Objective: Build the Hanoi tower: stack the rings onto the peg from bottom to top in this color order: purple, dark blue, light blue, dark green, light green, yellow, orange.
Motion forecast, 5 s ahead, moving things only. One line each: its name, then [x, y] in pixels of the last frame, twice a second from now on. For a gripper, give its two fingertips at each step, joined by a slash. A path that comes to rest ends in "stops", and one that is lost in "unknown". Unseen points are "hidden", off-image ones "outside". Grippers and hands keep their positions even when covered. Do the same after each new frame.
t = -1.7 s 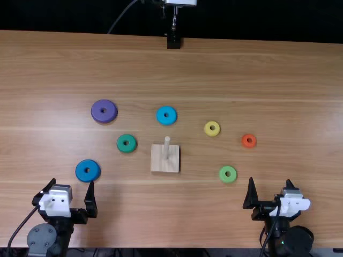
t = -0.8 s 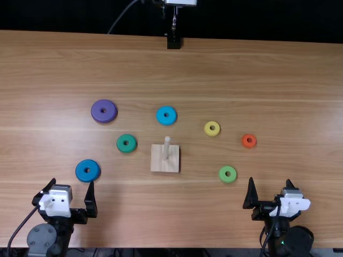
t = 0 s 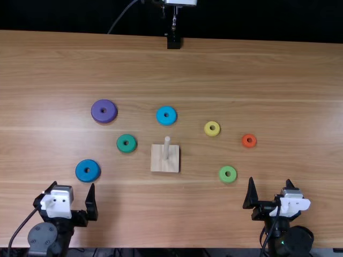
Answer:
purple ring: [104, 111] [104, 111] [104, 111] [104, 111] [104, 111] [104, 111] [104, 111] [104, 111] [106, 109] [106, 108] [111, 112]
robot's left gripper: [58, 182]/[93, 184] [48, 160]/[87, 162] [48, 111]/[88, 112] [68, 92]/[103, 93] [74, 112]/[106, 113] [83, 112]/[114, 115] [87, 115]/[117, 118] [89, 112]/[119, 115] [93, 110]/[117, 113] [92, 109]/[117, 111] [88, 110]/[117, 114]

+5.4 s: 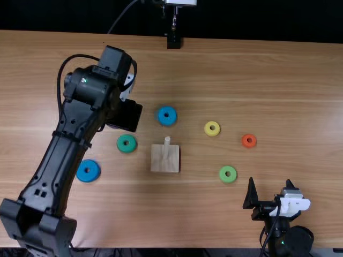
purple ring: [115, 116] hidden hidden hidden hidden [166, 137] [166, 139] [165, 141] [164, 150] [163, 157] [163, 157]
robot's left gripper: [102, 114]/[132, 121] [122, 126]/[153, 135] [139, 135]/[169, 145] [148, 140]/[177, 151] [150, 138]/[179, 149] [153, 133]/[182, 143] [152, 135]/[181, 145] [150, 138]/[179, 148] [149, 138]/[181, 150] [148, 135]/[182, 146] [117, 108]/[153, 111]

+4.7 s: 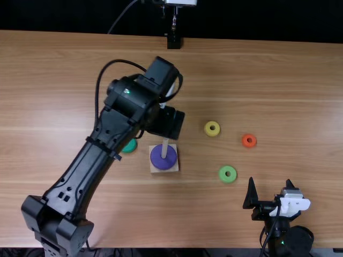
dark blue ring: hidden hidden [88, 171] [88, 171] [88, 171] [88, 171] [88, 171] [87, 171] [86, 171] [84, 170] [83, 165]
robot's left gripper: [139, 119]/[174, 127] [89, 104]/[126, 102] [73, 132]/[108, 133] [72, 149]/[105, 151] [71, 158]/[104, 162] [68, 166]/[100, 169] [69, 166]/[100, 169] [69, 168]/[101, 171] [69, 170]/[100, 173] [69, 171]/[99, 173] [71, 172]/[95, 174]

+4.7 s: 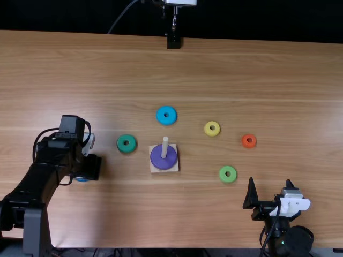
dark blue ring: [84, 170] [82, 163] [85, 155] [112, 143] [133, 138] [148, 139] [161, 140] [166, 140] [164, 155] stops
robot's left gripper: [71, 170]/[95, 172] [71, 172]/[94, 174] [72, 153]/[98, 155] [95, 136]/[123, 139] [122, 136]/[150, 139] [143, 135]/[170, 139] [149, 137]/[176, 141] [153, 136]/[179, 141] [150, 138]/[183, 143] [146, 135]/[182, 139] [141, 125]/[176, 127]

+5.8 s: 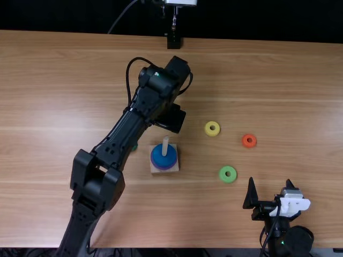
light blue ring: hidden hidden [166, 116] [166, 116] [166, 116] [166, 116] [165, 115] [162, 112] [158, 106] [155, 106] [159, 124]
robot's left gripper: [141, 115]/[172, 126] [146, 114]/[175, 124] [149, 113]/[178, 123] [152, 113]/[180, 122] [153, 111]/[180, 121] [154, 112]/[178, 120] [156, 112]/[175, 118] [150, 109]/[170, 116] [145, 105]/[168, 109] [144, 104]/[170, 105] [144, 124]/[170, 125]

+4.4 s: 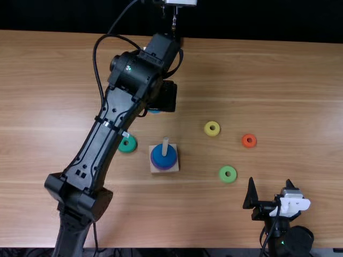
light blue ring: [154, 102] [158, 122] [162, 132] [164, 141] [165, 142] [166, 142] [168, 140] [166, 148] [166, 152] stops
robot's left gripper: [143, 101]/[168, 102] [145, 121]/[171, 122] [150, 134]/[176, 135] [150, 140]/[176, 142] [152, 141]/[178, 143] [152, 141]/[178, 143] [155, 138]/[181, 140] [153, 138]/[184, 140] [149, 126]/[184, 125] [121, 107]/[158, 108] [117, 118]/[147, 127]

